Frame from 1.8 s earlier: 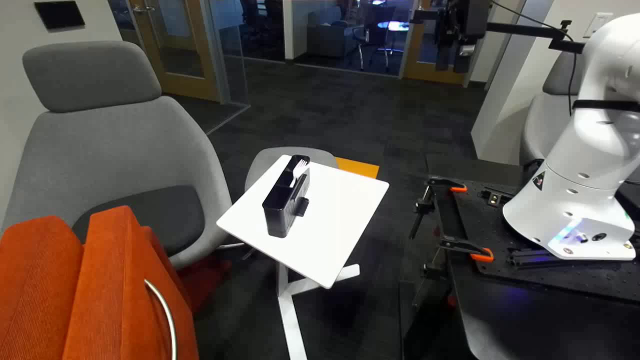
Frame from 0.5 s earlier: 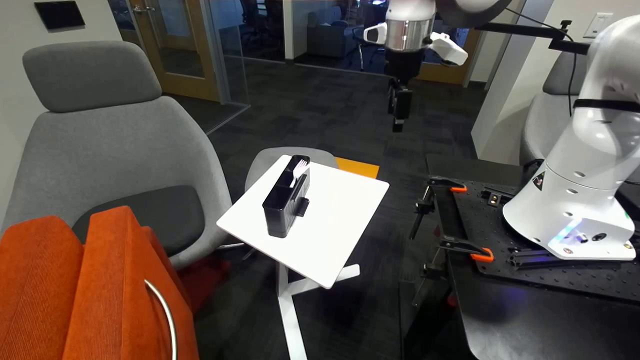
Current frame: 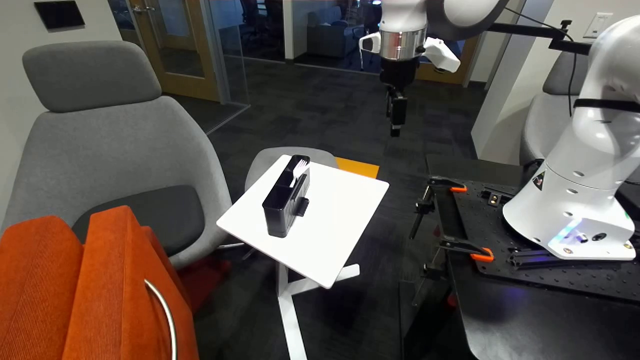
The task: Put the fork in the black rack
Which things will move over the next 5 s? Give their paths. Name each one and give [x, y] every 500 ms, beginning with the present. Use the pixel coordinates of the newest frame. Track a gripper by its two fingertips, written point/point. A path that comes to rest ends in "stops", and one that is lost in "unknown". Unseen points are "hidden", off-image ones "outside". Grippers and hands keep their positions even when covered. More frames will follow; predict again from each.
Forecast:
white plastic fork: [324, 223] [324, 223] [324, 223] [324, 223] [324, 223] [324, 223] [324, 223] [324, 223] [326, 215] [330, 199] [334, 183]
gripper: [389, 117]/[394, 135] [357, 141]/[358, 159] [321, 181]/[324, 200] [319, 198]/[323, 218] [318, 199]/[323, 218] [314, 205]/[320, 227] [314, 214]/[320, 233] [316, 226]/[318, 232] [316, 227]/[317, 228] [317, 218]/[317, 220] [323, 190]/[323, 191]

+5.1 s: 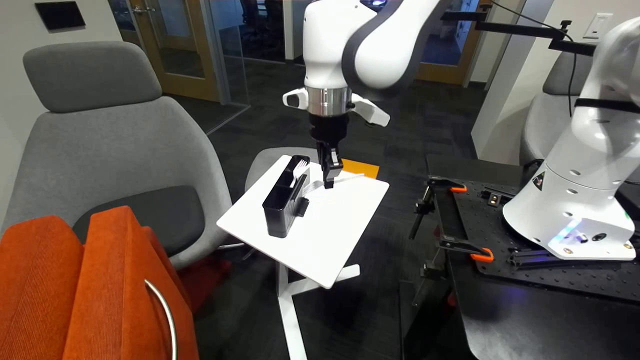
white plastic fork: [334, 181] [339, 143] [333, 137] [316, 140] [296, 142] [285, 140] [273, 141] [262, 141] [260, 143] [271, 157] [274, 177]
gripper: [326, 185]/[327, 187] [334, 140]/[334, 141] [333, 141]/[334, 142] [309, 143]/[309, 145] [291, 143]/[290, 144] [279, 135]/[278, 136] [279, 136]/[277, 137] [255, 137]/[253, 138] [253, 145]/[251, 145] [266, 158]/[264, 159] [273, 172]/[271, 172]

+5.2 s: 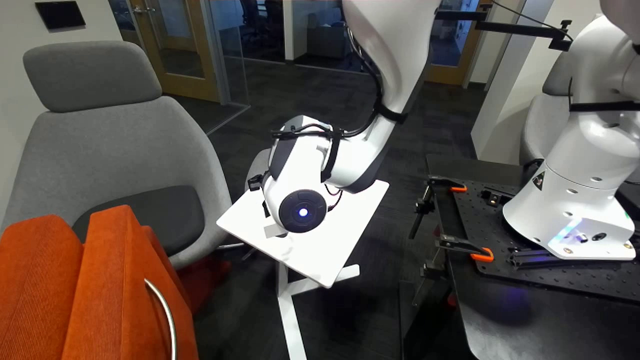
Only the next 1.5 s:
white plastic fork: [275, 185] [276, 190] [276, 195] [277, 199]
gripper: [277, 174]/[268, 176] [278, 169]/[249, 176] [295, 137]/[261, 150] [319, 110]/[288, 126]

